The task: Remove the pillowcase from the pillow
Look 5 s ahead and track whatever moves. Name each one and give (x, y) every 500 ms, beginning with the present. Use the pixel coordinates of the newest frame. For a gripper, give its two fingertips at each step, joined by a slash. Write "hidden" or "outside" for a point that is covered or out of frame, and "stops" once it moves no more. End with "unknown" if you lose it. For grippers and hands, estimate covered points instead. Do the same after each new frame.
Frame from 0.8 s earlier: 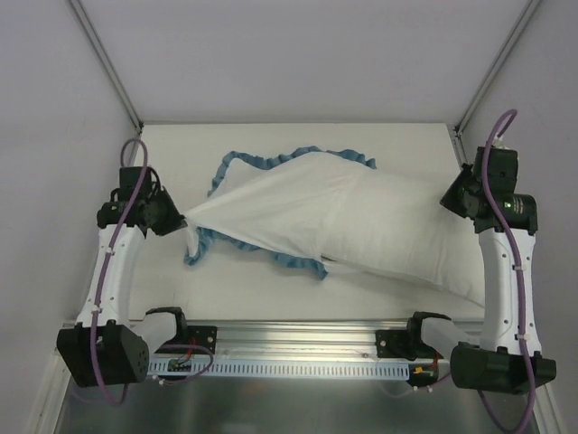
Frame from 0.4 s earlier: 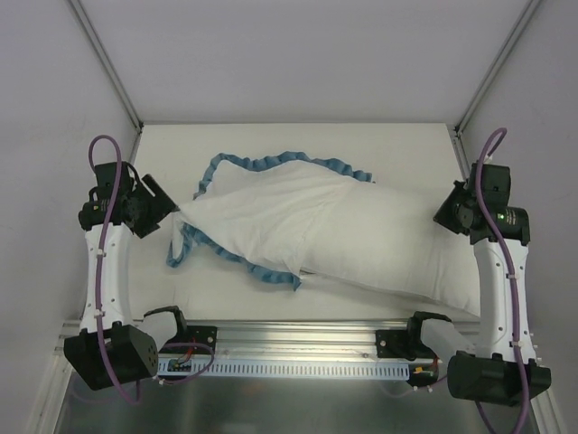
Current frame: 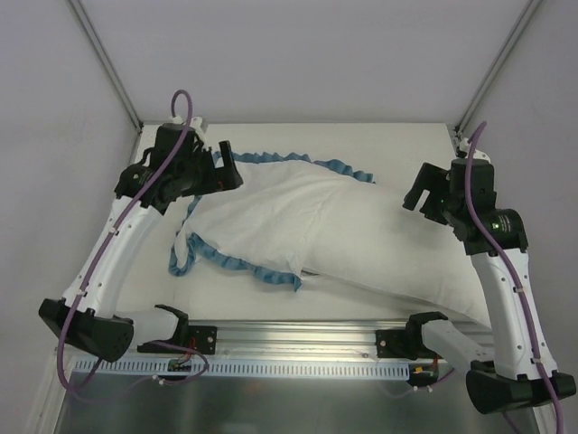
white pillowcase with blue trim: (264, 215) (264, 215) (262, 216) (246, 220) (239, 220) (212, 221) (200, 224) (215, 229) (237, 238) (255, 252) (249, 247)
white pillow: (367, 234) (367, 234) (370, 238) (363, 233) (360, 232) (331, 228) (318, 228) (338, 234) (374, 228) (400, 215) (375, 199)
robot's left gripper: (209, 186)/(242, 181) (297, 193)/(328, 202) (312, 201)/(313, 202) (249, 182)/(249, 181) (237, 188)/(238, 188) (219, 205)/(219, 204) (205, 199)/(205, 199) (255, 213)/(256, 213) (268, 206)/(268, 206) (270, 219)/(270, 219) (251, 210)/(252, 209)
robot's right gripper: (408, 197)/(441, 210) (384, 204)/(419, 209) (375, 224)/(376, 224) (385, 211)/(385, 211) (381, 214)/(381, 214) (403, 222)/(403, 222) (394, 228)/(411, 228) (300, 263)/(325, 237) (312, 237)/(312, 237) (363, 204)/(363, 204) (343, 230)/(343, 230)

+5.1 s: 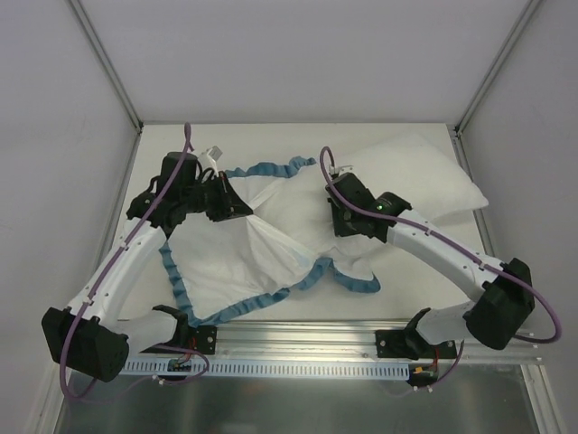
white pillowcase with blue trim: (248, 246) (263, 257) (259, 256) (243, 251) (241, 250) (241, 250) (250, 252) (247, 250) (221, 242) (204, 231) (201, 229)
white pillow: (372, 197) (335, 178) (345, 177) (375, 203) (376, 204) (376, 205) (384, 202) (404, 198) (406, 215) (401, 197) (394, 174)
robot's left gripper: (251, 210)/(251, 210) (259, 240)/(259, 240) (252, 228)/(252, 227) (257, 218)/(258, 218) (246, 215)/(269, 204) (257, 190)/(277, 178) (272, 192)/(272, 191) (235, 183)/(235, 183) (183, 170)/(183, 170) (164, 144)/(165, 143) (181, 180)/(200, 161)
robot's right gripper: (341, 226)/(341, 226) (334, 175)/(334, 175) (352, 209)/(352, 209) (315, 222)/(346, 216) (298, 207)/(302, 206) (302, 213)/(302, 213) (325, 209)/(325, 209) (369, 213)/(369, 213) (402, 197)/(402, 197) (371, 165)/(371, 165) (352, 116)/(381, 121)

